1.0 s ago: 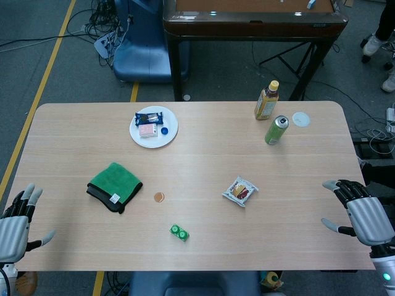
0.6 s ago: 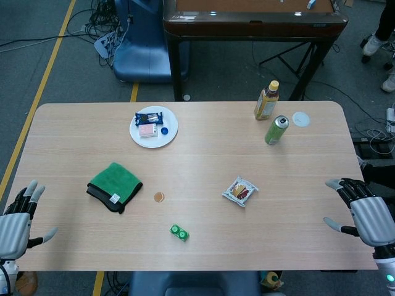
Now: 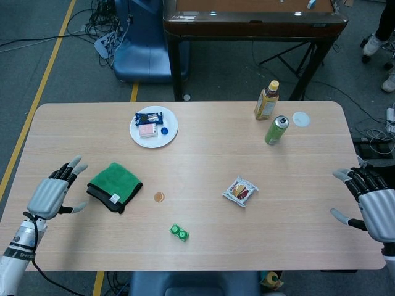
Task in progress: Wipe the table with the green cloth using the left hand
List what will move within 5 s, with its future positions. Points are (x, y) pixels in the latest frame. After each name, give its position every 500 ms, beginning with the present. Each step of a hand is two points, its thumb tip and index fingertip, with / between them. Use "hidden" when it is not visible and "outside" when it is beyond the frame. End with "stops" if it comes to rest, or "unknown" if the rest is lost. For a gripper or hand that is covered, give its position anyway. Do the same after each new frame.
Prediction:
green cloth: (115, 187) (115, 187) (115, 187) (115, 187) (116, 191) (124, 196) (139, 202) (152, 203) (146, 198) (135, 190) (147, 199)
left robot hand: (86, 203)/(87, 165) (105, 196)/(113, 162) (113, 193)/(124, 163) (114, 194)/(124, 164) (115, 194)/(121, 176) (124, 196)/(129, 182) (142, 199)/(146, 187) (158, 203)/(163, 190) (152, 198)/(155, 187) (137, 189)/(139, 178) (157, 207)/(162, 194)
right robot hand: (331, 211)/(333, 173) (334, 213)/(336, 176) (338, 215)/(342, 178) (340, 215)/(344, 178) (341, 215)/(346, 178) (341, 216)/(345, 179) (343, 217)/(347, 179) (345, 219)/(350, 181) (347, 219)/(353, 181) (346, 219)/(352, 182) (349, 221)/(356, 184)

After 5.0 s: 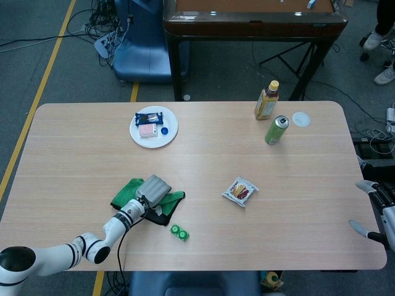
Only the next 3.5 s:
green cloth: (148, 200) (150, 203) (130, 187) (128, 164) (130, 158) (126, 158) stops
left robot hand: (158, 208)/(164, 195) (159, 210)/(165, 198) (135, 187)/(138, 176) (130, 165)/(132, 150) (130, 163)/(135, 141) (122, 172)/(128, 136) (103, 186)/(104, 147) (83, 195)/(78, 155)
right robot hand: (349, 221)/(356, 184) (349, 221)/(355, 183) (347, 220)/(353, 182) (344, 220)/(351, 182) (346, 221)/(352, 183) (344, 220)/(349, 183) (337, 220)/(340, 183) (331, 220)/(332, 184)

